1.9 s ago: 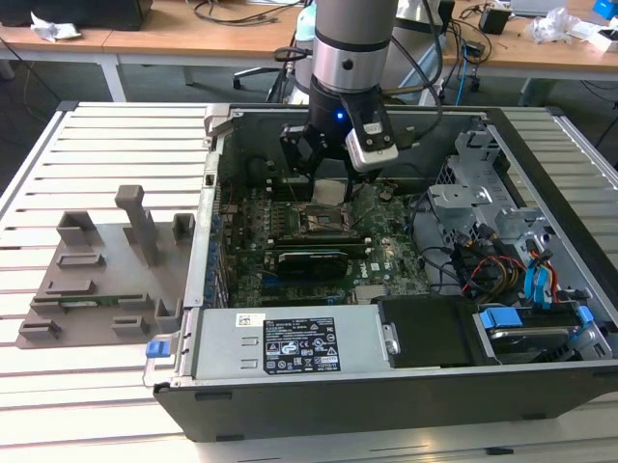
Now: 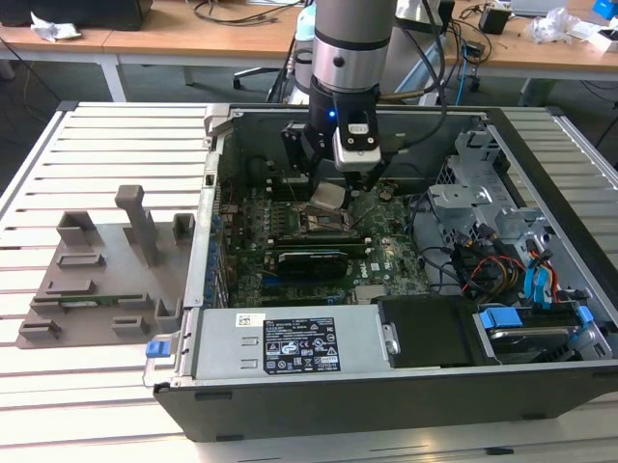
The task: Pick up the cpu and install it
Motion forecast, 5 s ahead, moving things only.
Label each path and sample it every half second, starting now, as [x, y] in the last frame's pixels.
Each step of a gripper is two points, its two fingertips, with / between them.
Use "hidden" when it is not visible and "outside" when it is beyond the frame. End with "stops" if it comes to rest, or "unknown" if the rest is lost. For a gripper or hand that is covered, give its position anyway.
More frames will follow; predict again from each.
gripper: [344, 206]/[314, 197] [343, 207]/[314, 197] [343, 208]/[314, 197] [342, 209]/[315, 196] [339, 212]/[315, 196] [339, 213]/[316, 196] [338, 215]/[316, 197] [337, 216]/[316, 198] stops

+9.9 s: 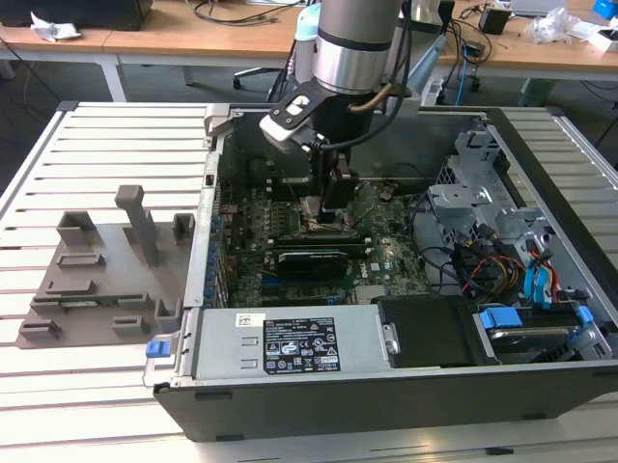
gripper: [323, 222]/[317, 202] [322, 222]/[317, 202] [320, 222]/[317, 202] [319, 222]/[317, 202] [317, 222]/[317, 202] [315, 222]/[317, 202] [314, 222]/[317, 202] stops

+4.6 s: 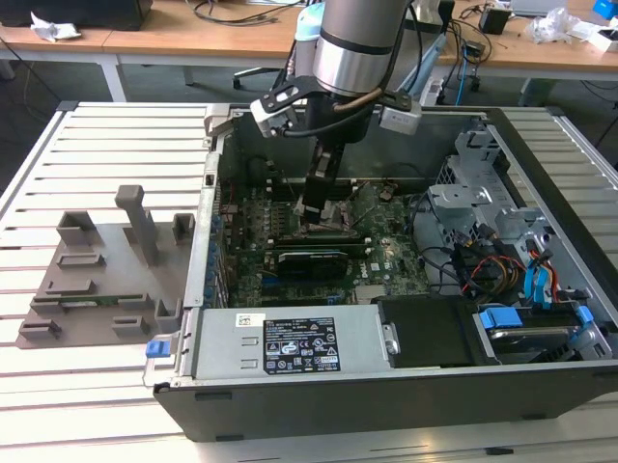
square silver CPU: [315, 208] [314, 208] [314, 207] [313, 206] [314, 201] [315, 200] [319, 200] [325, 201] stops
gripper: [310, 222]/[317, 203] [309, 222]/[317, 203] [308, 222]/[317, 203] [308, 221]/[317, 203] [309, 214]/[316, 193] [310, 214]/[314, 192] [311, 214]/[314, 193] [323, 215]/[326, 193] stops

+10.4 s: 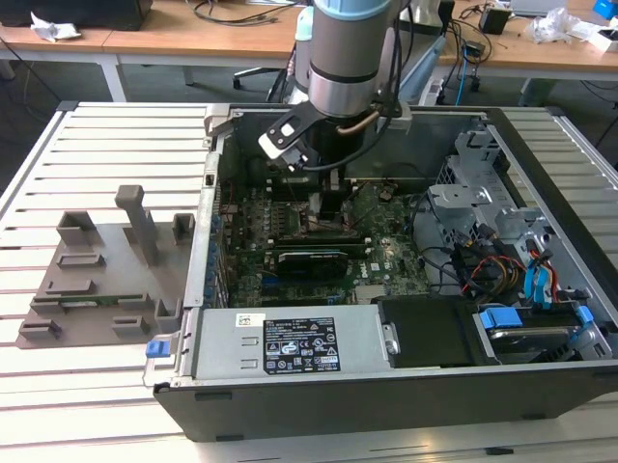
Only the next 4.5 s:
gripper: [325, 219]/[324, 198] [326, 219]/[323, 199] [326, 218]/[322, 197] [326, 222]/[322, 202] [325, 226]/[322, 206] stops

